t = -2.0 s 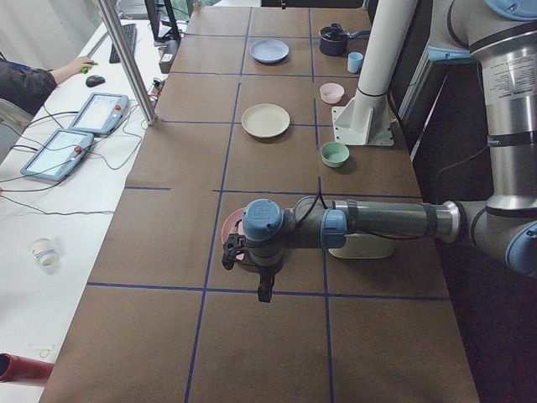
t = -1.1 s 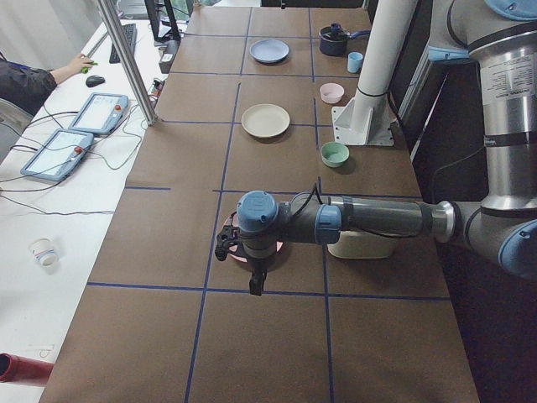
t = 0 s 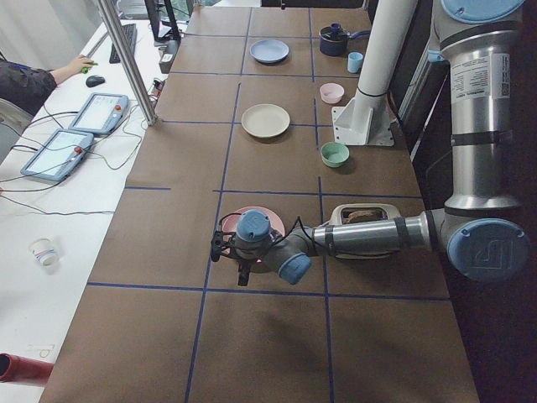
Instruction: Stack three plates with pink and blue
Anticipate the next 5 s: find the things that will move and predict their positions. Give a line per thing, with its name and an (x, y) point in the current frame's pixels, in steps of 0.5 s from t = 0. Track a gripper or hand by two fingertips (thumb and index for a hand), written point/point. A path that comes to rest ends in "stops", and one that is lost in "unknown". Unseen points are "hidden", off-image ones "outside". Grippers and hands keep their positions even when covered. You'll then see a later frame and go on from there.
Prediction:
pink plate: (253, 234) (253, 234) (251, 221) (248, 200) (245, 179) (249, 155) (259, 129) (264, 119) stops
robot's left gripper: (243, 279)/(246, 253) (252, 276)/(253, 251) (253, 270)/(254, 257) (257, 259)/(257, 258) (251, 222)/(251, 221) (246, 172)/(246, 171) (258, 139)/(258, 138) (268, 132)/(268, 131) (264, 141)/(265, 131) (245, 166)/(250, 148) (232, 222)/(244, 202)

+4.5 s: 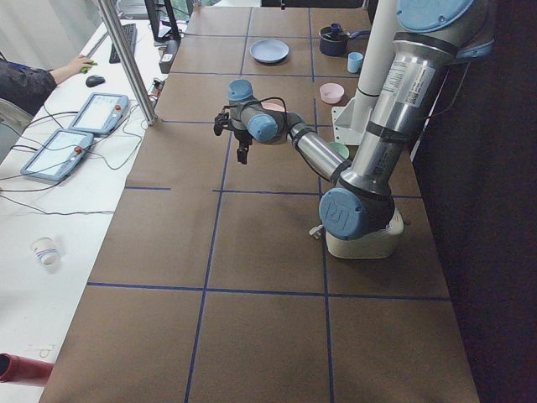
blue plate: (269, 50) (269, 50) (269, 50) (269, 50) (269, 50) (270, 51) (271, 52) (273, 54) (262, 61) (253, 70) (257, 97)
robot's left gripper: (246, 163)/(251, 146) (232, 218)/(244, 198) (253, 282)/(261, 253) (261, 293)/(265, 261) stops
robot's right gripper: (283, 10)/(282, 4) (283, 10)/(282, 4) (283, 10)/(281, 4) (281, 14)/(280, 8) (275, 33)/(276, 28) (271, 43)/(272, 38) (272, 47)/(273, 45) (273, 47)/(273, 46) (267, 45)/(267, 45) (258, 61)/(258, 61) (264, 87)/(264, 87)

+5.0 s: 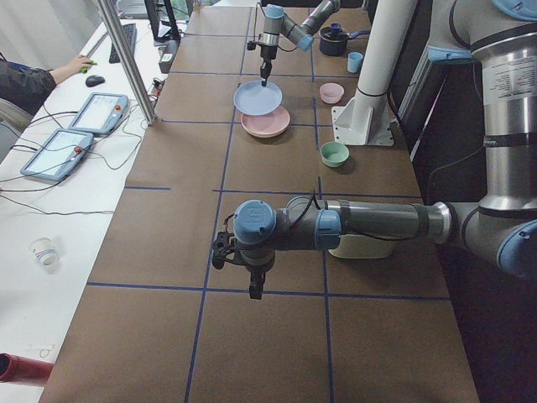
blue plate: (258, 98) (261, 106) (264, 114) stops
human hand: (90, 67)/(96, 63) (90, 67)/(96, 63) (90, 67)/(96, 63) (90, 67)/(96, 63) (90, 67)/(96, 63) (90, 67)/(96, 63) (89, 67)/(95, 63) (86, 69)/(90, 64) stops
robot's right gripper: (265, 88)/(265, 88) (273, 101)/(273, 101) (269, 99)/(272, 96) (258, 80)/(261, 73) (252, 40)/(251, 33) (270, 10)/(268, 4) (279, 6)/outside stops

